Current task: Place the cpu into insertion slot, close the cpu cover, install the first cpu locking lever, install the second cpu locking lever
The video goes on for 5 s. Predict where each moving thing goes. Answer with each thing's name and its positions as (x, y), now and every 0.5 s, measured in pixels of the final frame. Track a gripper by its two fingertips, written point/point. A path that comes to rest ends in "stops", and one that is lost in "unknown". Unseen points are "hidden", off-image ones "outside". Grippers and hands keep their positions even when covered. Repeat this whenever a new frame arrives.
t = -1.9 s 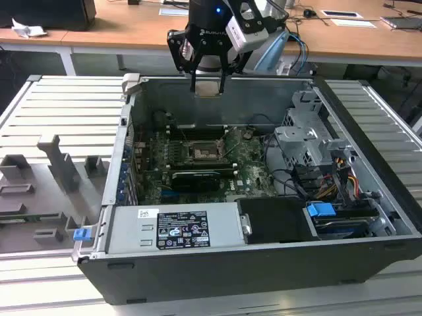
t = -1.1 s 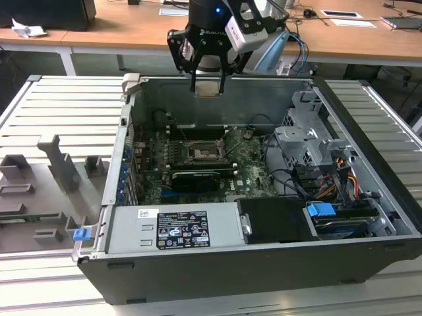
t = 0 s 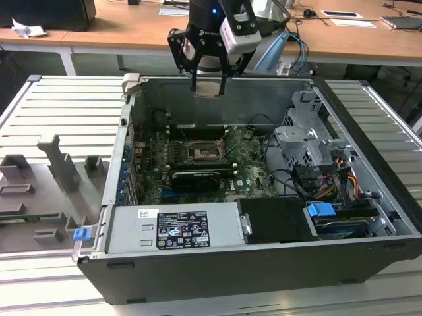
silver square CPU: (208, 90) (208, 90) (208, 91) (208, 92) (208, 94) (208, 95) (209, 97) (209, 98) (210, 99) stops
gripper: (220, 96)/(196, 94) (220, 97)/(197, 94) (220, 97)/(197, 93) (221, 98)/(198, 93) (221, 100)/(199, 94) (220, 104)/(199, 97) (221, 106)/(200, 98) (221, 108)/(202, 99) (221, 110)/(203, 100) stops

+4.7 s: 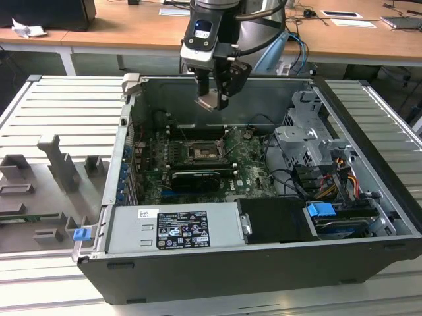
silver square CPU: (211, 100) (211, 101) (212, 103) (212, 104) (212, 105) (212, 106) (213, 107) (213, 110) (213, 113) (212, 117) (212, 121)
gripper: (221, 112)/(205, 101) (221, 113)/(206, 101) (220, 115)/(208, 102) (219, 116)/(208, 103) (219, 117)/(209, 103) (218, 118)/(210, 104) (217, 120)/(211, 105) (216, 122)/(211, 107) (215, 126)/(211, 112) (215, 130)/(211, 115) (214, 132)/(212, 118)

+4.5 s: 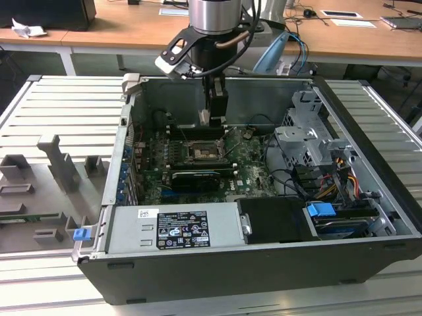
silver square CPU: (212, 117) (212, 121) (211, 125) (210, 129) (210, 133) (209, 135) (208, 139) (208, 143) (207, 147) stops
gripper: (215, 130)/(211, 115) (214, 132)/(212, 118) (214, 137)/(211, 122) (213, 140)/(210, 126) (212, 145)/(209, 130) (212, 147)/(209, 133) (211, 151)/(208, 137) (211, 155)/(208, 141) (209, 158)/(206, 144) stops

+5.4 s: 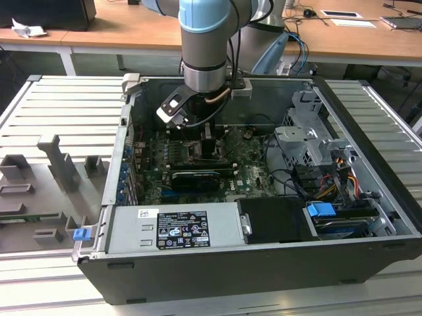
gripper: (207, 160)/(205, 147) (207, 161)/(205, 147) (207, 161)/(205, 147) (206, 161)/(205, 148) (207, 162)/(205, 146) (207, 159)/(205, 143) (207, 155)/(206, 145) (206, 149)/(206, 149) (206, 149)/(206, 149) stops

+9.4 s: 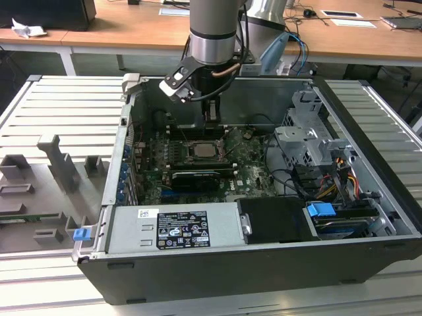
gripper: (209, 137)/(209, 137) (210, 137)/(210, 137) (211, 137)/(211, 137) (212, 136)/(212, 136) (213, 133)/(213, 133) (215, 133)/(215, 132) (219, 133)/(219, 132) (222, 132)/(222, 132) (224, 132)/(224, 132) (227, 132)/(227, 132) (229, 132)/(229, 132)

